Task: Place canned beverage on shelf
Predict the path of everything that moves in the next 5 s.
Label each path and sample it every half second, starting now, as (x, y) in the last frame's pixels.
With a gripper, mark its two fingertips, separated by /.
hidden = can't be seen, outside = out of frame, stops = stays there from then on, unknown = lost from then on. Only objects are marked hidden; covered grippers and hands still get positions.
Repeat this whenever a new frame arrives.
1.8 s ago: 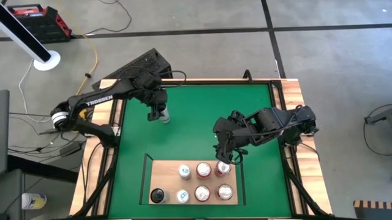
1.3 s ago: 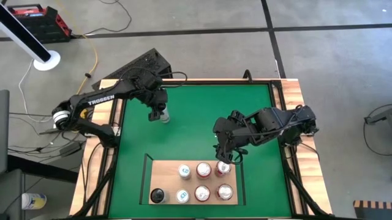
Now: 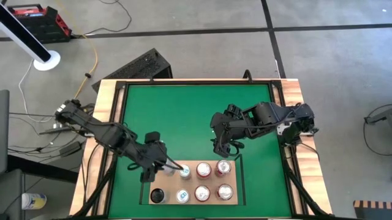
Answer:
robot's left gripper: (165, 156)/(163, 168) (165, 162)/(164, 173) (164, 165)/(163, 176) (164, 166)/(163, 178) (165, 166)/(164, 178) (166, 163)/(164, 181) (167, 161)/(163, 180) (167, 145)/(163, 166) (146, 125)/(144, 143) (151, 131)/(149, 142) (150, 110)/(151, 113)
robot's right gripper: (211, 141)/(217, 124) (211, 141)/(217, 124) (211, 142)/(217, 125) (211, 142)/(217, 125) (211, 142)/(217, 125) (211, 142)/(217, 125) (211, 142)/(217, 125) (216, 158)/(220, 139) (216, 167)/(223, 151) (204, 158)/(210, 146) (217, 120)/(218, 115)

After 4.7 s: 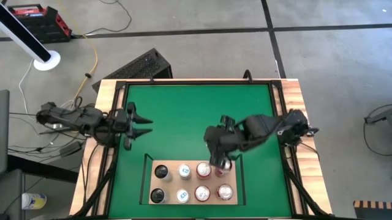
robot's left gripper: (153, 124)/(153, 131) (145, 103)/(145, 103) (141, 103)/(141, 103) (149, 115)/(149, 115) (155, 128)/(155, 128) (155, 124)/(155, 124) (153, 123)/(153, 123) (150, 127)/(150, 127) stops
robot's right gripper: (207, 149)/(211, 138) (227, 103)/(228, 101) (238, 106)/(238, 105) (246, 111)/(246, 111) (245, 118)/(245, 117) (246, 126)/(246, 125) stops

